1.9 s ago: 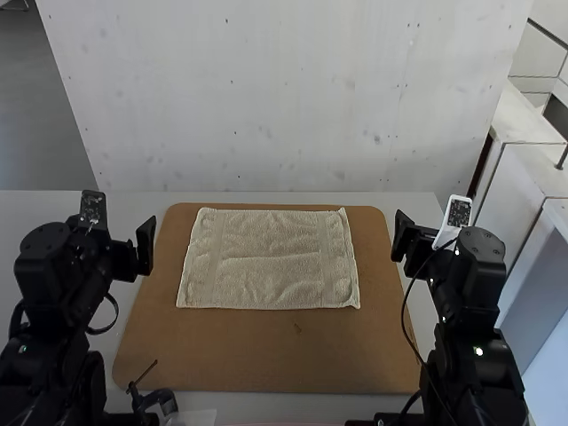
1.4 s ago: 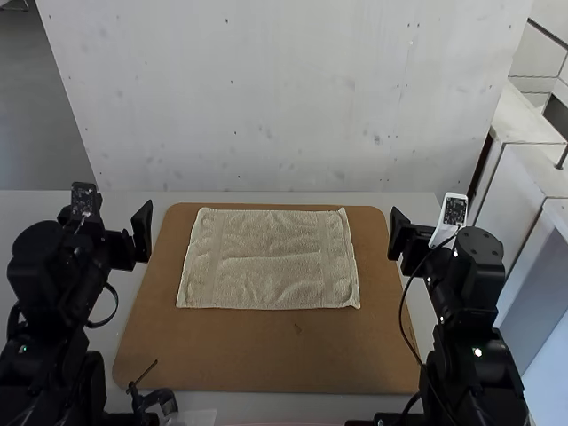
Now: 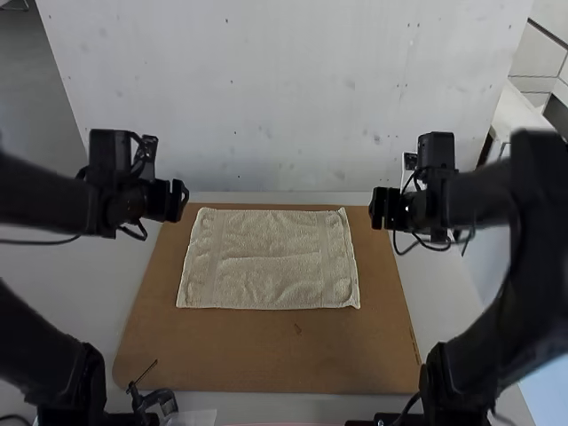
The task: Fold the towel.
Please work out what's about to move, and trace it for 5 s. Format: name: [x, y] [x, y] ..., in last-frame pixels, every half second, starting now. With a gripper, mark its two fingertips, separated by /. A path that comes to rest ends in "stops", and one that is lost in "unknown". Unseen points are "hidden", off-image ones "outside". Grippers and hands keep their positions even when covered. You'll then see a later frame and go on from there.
left gripper: [187, 193]/[160, 193] [192, 197]/[166, 196] [196, 199]/[171, 198] [196, 199]/[171, 198] [196, 200]/[171, 199] [194, 202]/[169, 201] [193, 205]/[169, 203] [193, 204]/[169, 202] [196, 204]/[171, 203] [204, 205]/[181, 204] [213, 210]/[192, 207]
right gripper: [371, 208]/[400, 209] [360, 212]/[387, 212] [348, 215]/[372, 212] [337, 219]/[356, 211] [333, 226]/[348, 210] [335, 219]/[346, 210] [339, 215]/[345, 211] [341, 214]/[345, 211] [341, 214]/[346, 212] [342, 216]/[346, 214] [343, 222]/[348, 220]

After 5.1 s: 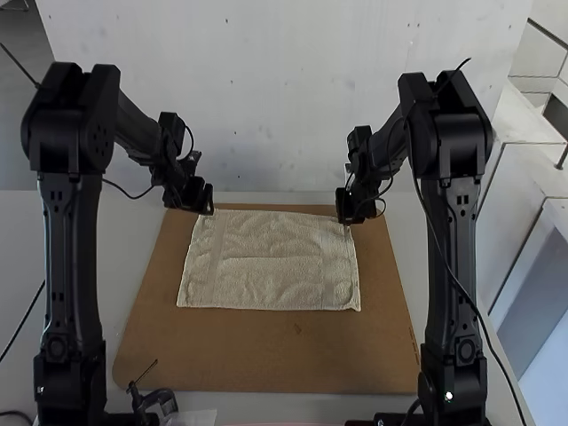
beige towel: [271, 261] [271, 261] [271, 261] [271, 261] [271, 261] [270, 261] [269, 259] [269, 255] [269, 262] [268, 270] [268, 278]
left gripper: [212, 212]/[193, 208] [209, 217]/[193, 209] [214, 213]/[197, 208] [211, 215]/[200, 210] [205, 215]/[200, 211] [204, 215]/[198, 212] [199, 213]/[194, 209] [193, 208]/[187, 205] [189, 222]/[184, 220] [185, 237]/[180, 235] [183, 253]/[178, 250]
right gripper: [343, 224]/[348, 221] [343, 224]/[348, 221] [343, 224]/[348, 221] [343, 224]/[347, 222] [343, 225]/[347, 222] [343, 224]/[348, 221] [345, 218]/[350, 216] [349, 209]/[353, 207] [352, 227]/[357, 225] [355, 246]/[360, 243] [356, 266]/[361, 263]

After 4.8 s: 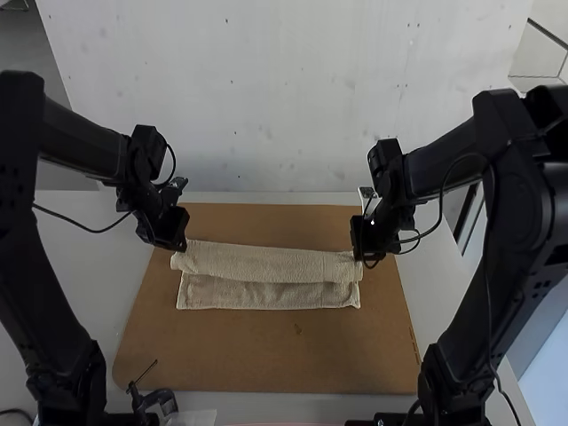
left gripper: [184, 249]/[178, 246] [182, 259]/[177, 256] [183, 269]/[177, 265] [184, 270]/[179, 266] [185, 271]/[180, 267] [186, 269]/[181, 266] [183, 255]/[178, 252] [179, 233]/[173, 230] [177, 234]/[171, 232] [179, 254]/[174, 251] [184, 250]/[179, 247]
right gripper: [357, 259]/[361, 256] [356, 276]/[360, 272] [354, 276]/[359, 272] [353, 267]/[358, 264] [352, 257]/[357, 255] [351, 254]/[355, 252] [353, 249]/[357, 247] [357, 242]/[362, 239] [361, 240]/[366, 237] [359, 257]/[363, 255] [353, 259]/[358, 256]

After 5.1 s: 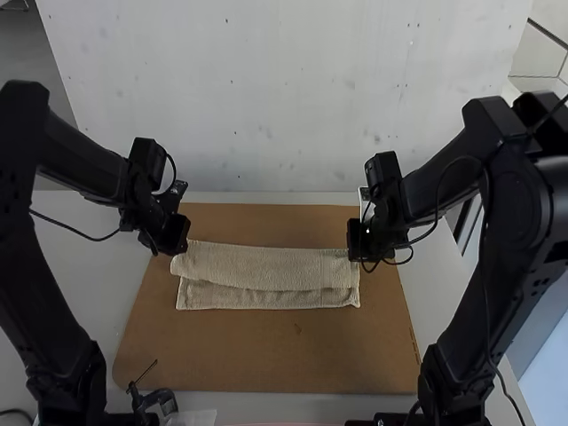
left gripper: [186, 249]/[180, 247] [187, 248]/[181, 245] [196, 256]/[180, 248] [195, 264]/[178, 254] [195, 272]/[178, 260] [194, 280]/[178, 266] [194, 280]/[178, 266] [194, 280]/[178, 266] [194, 280]/[178, 266] [191, 279]/[175, 265] [189, 274]/[172, 261]
right gripper: [352, 259]/[357, 256] [351, 259]/[357, 256] [348, 258]/[361, 256] [349, 257]/[364, 255] [354, 256]/[370, 253] [359, 256]/[376, 252] [352, 261]/[374, 256] [349, 258]/[373, 253] [347, 261]/[370, 256] [343, 281]/[359, 273] [346, 278]/[358, 272]

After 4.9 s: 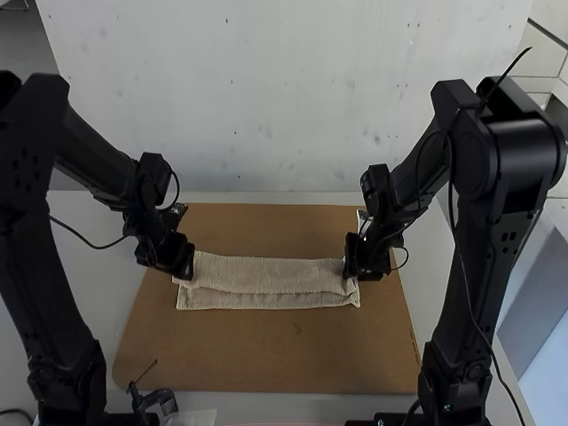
beige towel: [267, 281] [267, 281] [268, 280] [269, 280] [269, 280] [288, 278] [322, 276] [348, 266] [356, 261] [359, 258] [352, 252]
left gripper: [190, 279]/[174, 264] [185, 256]/[163, 245] [177, 234]/[151, 226] [171, 225]/[143, 220] [169, 223]/[140, 218] [169, 225]/[141, 220] [170, 227]/[142, 222] [171, 227]/[142, 222] [171, 229]/[142, 223] stops
right gripper: [346, 278]/[358, 272] [347, 278]/[357, 272] [349, 278]/[357, 273] [351, 278]/[357, 273] [353, 277]/[358, 273] [371, 278]/[376, 274] [404, 281]/[410, 277] [425, 254]/[431, 252] [428, 237]/[433, 235] [427, 224]/[432, 223] [387, 203]/[392, 202]

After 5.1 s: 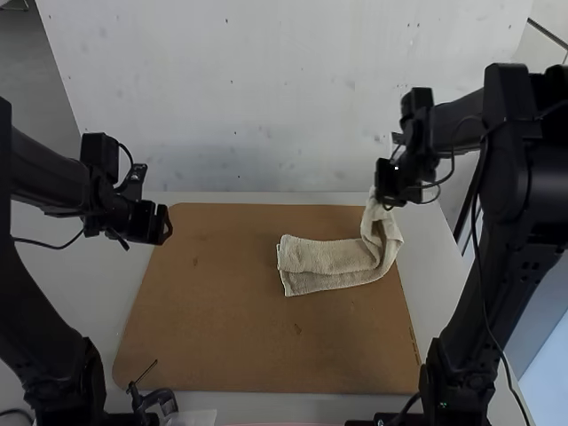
beige towel: [351, 251] [347, 251] [342, 254] [328, 259] [321, 259] [318, 260] [317, 262] stops
left gripper: [171, 233]/[142, 226] [169, 234]/[140, 229] [169, 234]/[140, 229] [169, 234]/[140, 229] [170, 243]/[142, 237] [170, 242]/[141, 236] [171, 242]/[141, 236] stops
right gripper: [377, 199]/[382, 197] [367, 201]/[372, 199] [348, 213]/[353, 210] [314, 236]/[319, 233] [299, 232]/[304, 229] [291, 238]/[296, 235] [286, 247]/[293, 244] [283, 254]/[294, 247] [274, 239]/[295, 234] [299, 246]/[314, 237] [306, 256]/[316, 244]

